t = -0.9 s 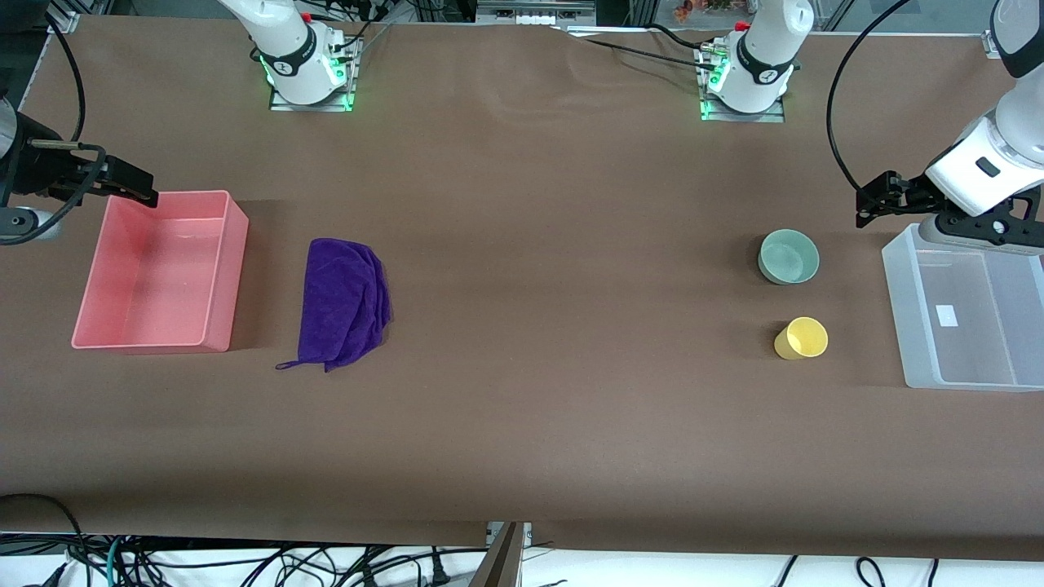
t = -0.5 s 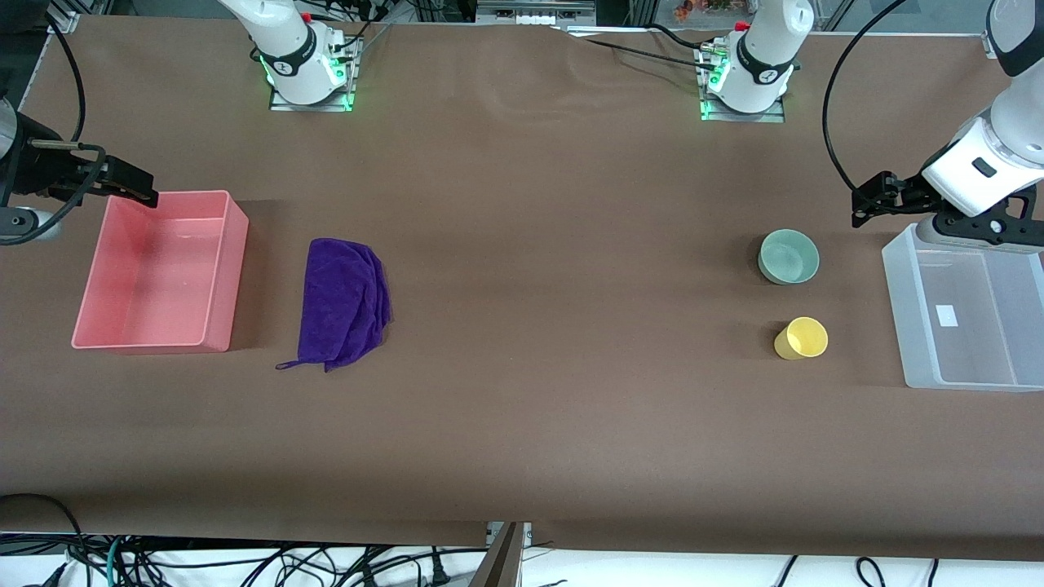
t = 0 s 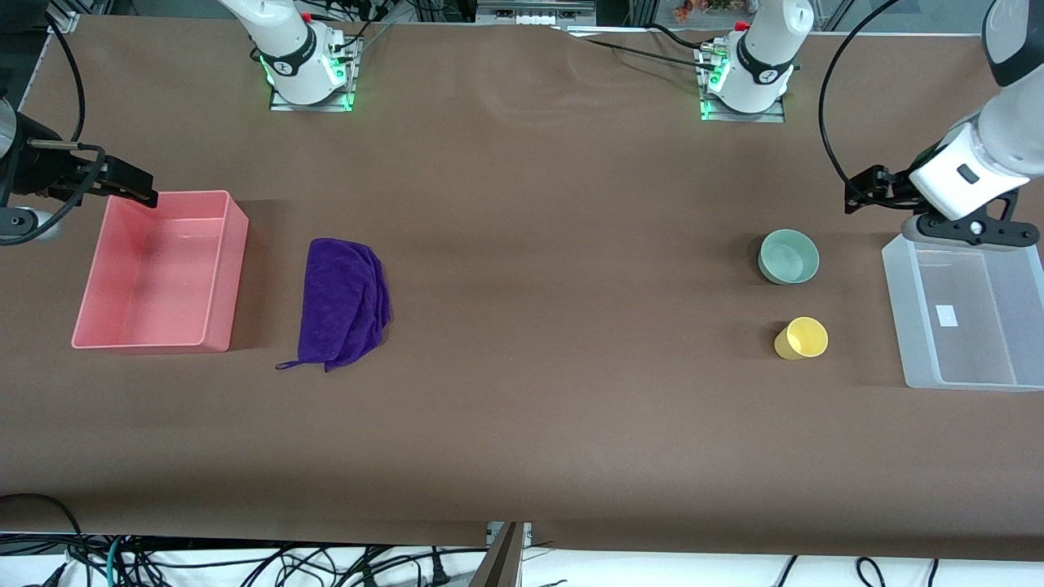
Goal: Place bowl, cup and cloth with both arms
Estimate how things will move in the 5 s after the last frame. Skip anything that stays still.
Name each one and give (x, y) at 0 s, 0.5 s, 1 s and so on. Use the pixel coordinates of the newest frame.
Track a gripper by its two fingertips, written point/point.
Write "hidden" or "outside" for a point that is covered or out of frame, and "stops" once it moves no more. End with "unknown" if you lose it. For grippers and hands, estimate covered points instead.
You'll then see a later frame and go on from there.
green bowl: (788, 256) (788, 256) (788, 256) (788, 256) (783, 258) (838, 244) (939, 243) (974, 258) (951, 278) (949, 279) hidden
purple cloth: (343, 302) (343, 302) (343, 302) (343, 302) (343, 302) (343, 302) (342, 303) (331, 303) (312, 302) (171, 257) (147, 245)
robot's left gripper: (849, 206)/(911, 213) (836, 213)/(888, 229) (812, 250)/(856, 270) (782, 261)/(819, 280) (792, 273)/(802, 278) (846, 264)/(848, 265) (991, 257)/(993, 258) (981, 290)/(983, 291) (977, 292)/(999, 306) (937, 292)/(984, 314) (831, 333)/(876, 343)
robot's right gripper: (83, 199)/(152, 201) (83, 199)/(151, 201) (99, 216)/(165, 218) (206, 279)/(260, 276) (302, 302)/(346, 297) (344, 299)/(386, 294) (354, 302)/(382, 299) (364, 304)/(366, 303) (300, 295)/(303, 294) (143, 241)/(146, 240) (128, 234)/(130, 233)

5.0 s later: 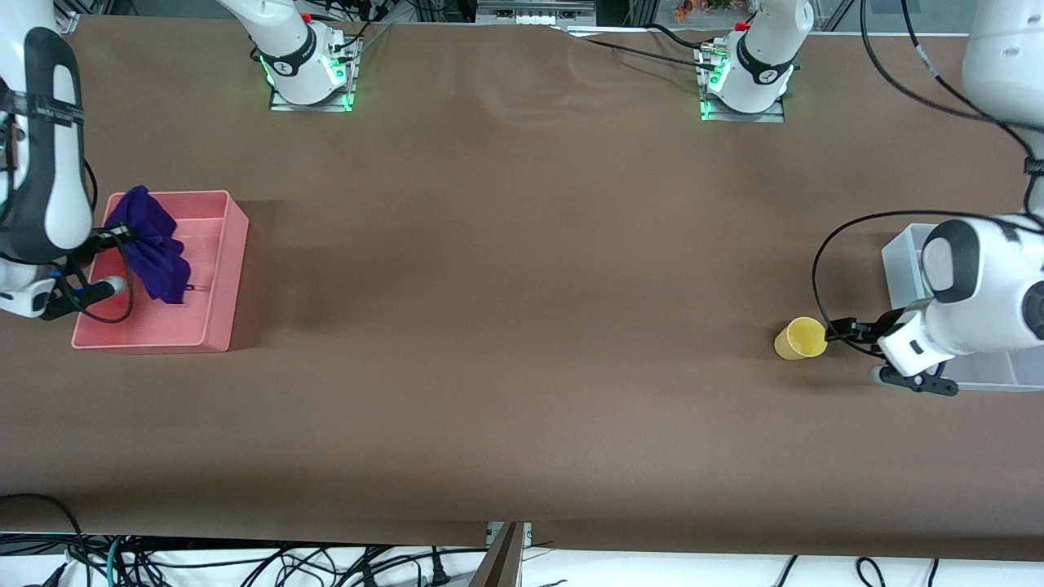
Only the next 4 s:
yellow cup: (801, 338) (800, 338) (835, 323) (941, 279) (965, 269) (960, 270) (955, 272) stops
purple cloth: (148, 245) (183, 260) stops
robot's left gripper: (828, 335)/(871, 344) (809, 341)/(826, 345) (844, 335)/(846, 335) (979, 283)/(981, 284) (990, 272)/(991, 273) (973, 273)/(989, 281) (965, 256)/(1019, 280) (910, 243)/(973, 263) (866, 247)/(930, 255)
robot's right gripper: (132, 235)/(134, 234) (113, 250)/(140, 240) (88, 236)/(149, 217) (43, 219)/(119, 198) (50, 201)/(123, 182) (58, 202)/(131, 185) stops

